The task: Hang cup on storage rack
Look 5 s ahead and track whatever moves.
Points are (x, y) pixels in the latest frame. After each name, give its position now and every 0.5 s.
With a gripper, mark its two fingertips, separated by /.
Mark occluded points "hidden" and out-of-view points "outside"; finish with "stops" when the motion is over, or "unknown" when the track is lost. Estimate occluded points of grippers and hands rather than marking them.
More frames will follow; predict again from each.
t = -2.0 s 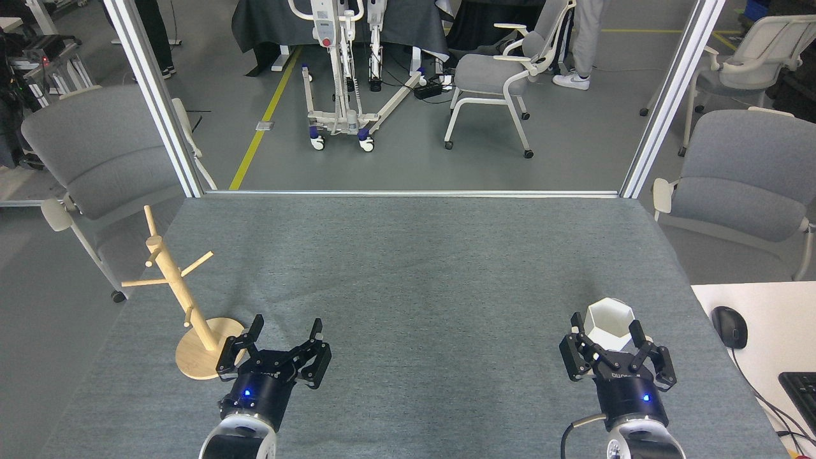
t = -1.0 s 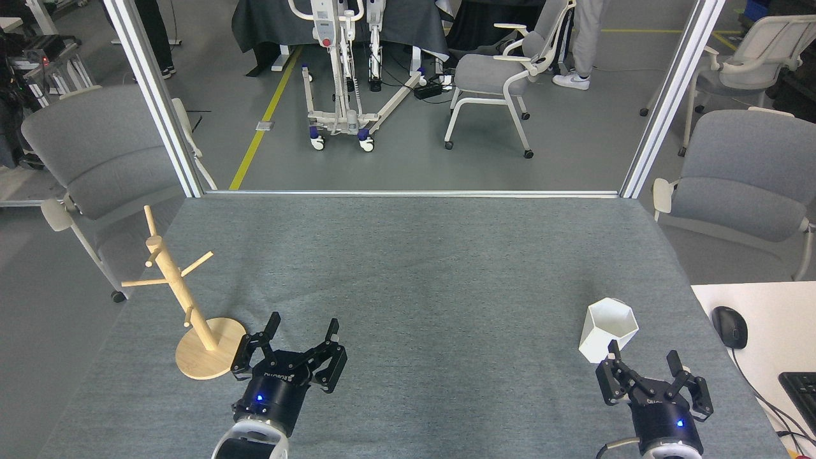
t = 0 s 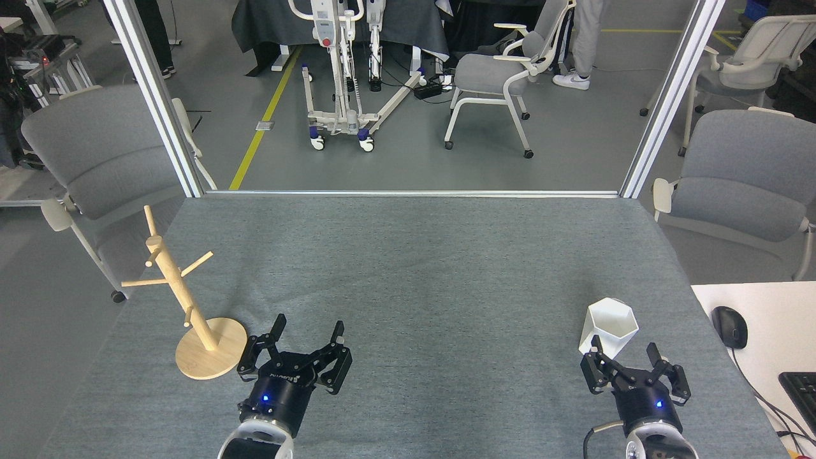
white hexagonal cup: (608, 329) (608, 329) (608, 329) (608, 329) (608, 329) (607, 329) (604, 327) (606, 313) (606, 269) (521, 287) (481, 306)
robot's left gripper: (279, 313)/(332, 317) (280, 317)/(333, 322) (280, 318)/(333, 322) (282, 320)/(335, 324) (283, 320)/(336, 324) (283, 320)/(335, 324) (282, 320)/(335, 325) (283, 320)/(335, 325) (324, 327)/(375, 346) (424, 331)/(468, 368) (438, 310)/(479, 349)
robot's right gripper: (647, 347)/(596, 342) (641, 340)/(591, 336) (638, 333)/(589, 329) (642, 334)/(592, 331) (633, 326)/(584, 322) (629, 319)/(581, 316) (619, 316)/(581, 314) (605, 300)/(592, 300) (614, 253)/(600, 250) (517, 280)/(502, 276) (488, 295)/(474, 292)

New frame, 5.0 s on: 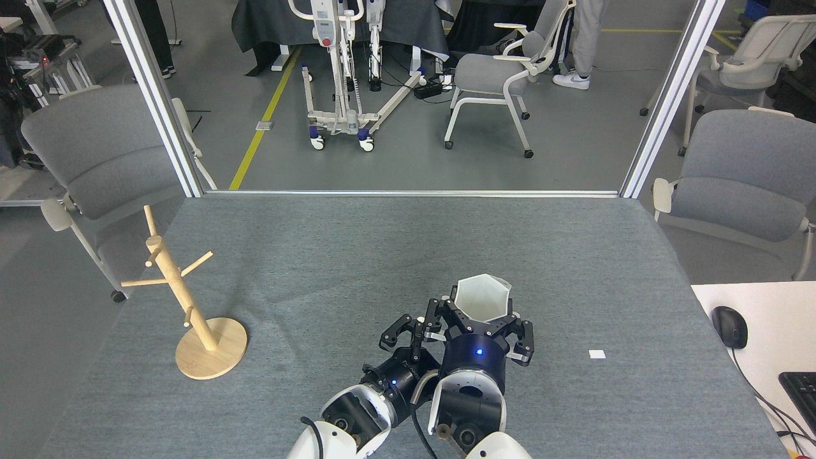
white hexagonal cup: (481, 306) (459, 315) (458, 325) (458, 328) (421, 335) (254, 401) (80, 361) (61, 315) (93, 295) (126, 293) (141, 308)
robot's left gripper: (439, 310)/(480, 349) (446, 300)/(483, 336) (469, 326)/(469, 326) (469, 330)/(469, 330) (436, 334)/(436, 334) (272, 392)/(272, 392) (81, 368)/(81, 368) (58, 306)/(58, 306) (104, 287)/(104, 287) (132, 286)/(132, 286) (103, 296)/(167, 304)
robot's right gripper: (488, 295)/(474, 293) (465, 305)/(453, 304) (475, 324)/(430, 316) (492, 280)/(433, 274) (578, 249)/(523, 236) (637, 331)/(581, 328) (625, 323)/(570, 326) (628, 320)/(573, 321) (635, 314)/(579, 313) (634, 317)/(579, 315) (632, 321)/(577, 319)

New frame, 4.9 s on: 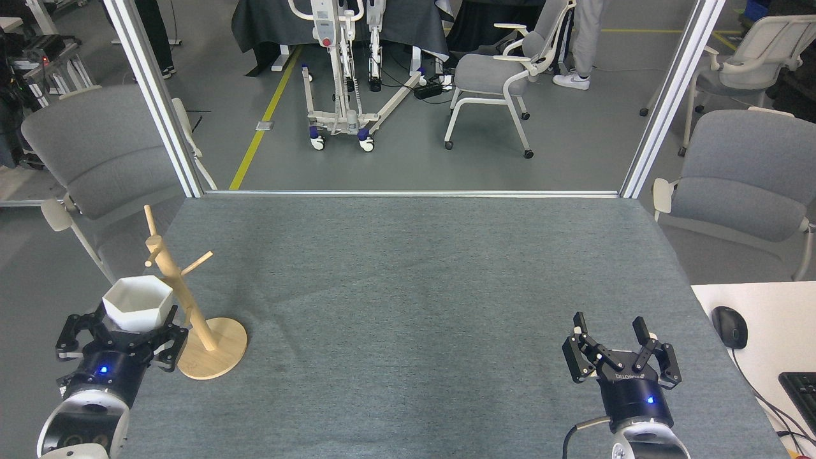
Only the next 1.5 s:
white hexagonal cup: (139, 306) (152, 319) stops
robot's left gripper: (103, 294)/(166, 302) (109, 326)/(171, 333) (143, 361)/(200, 367) (288, 309)/(340, 317)

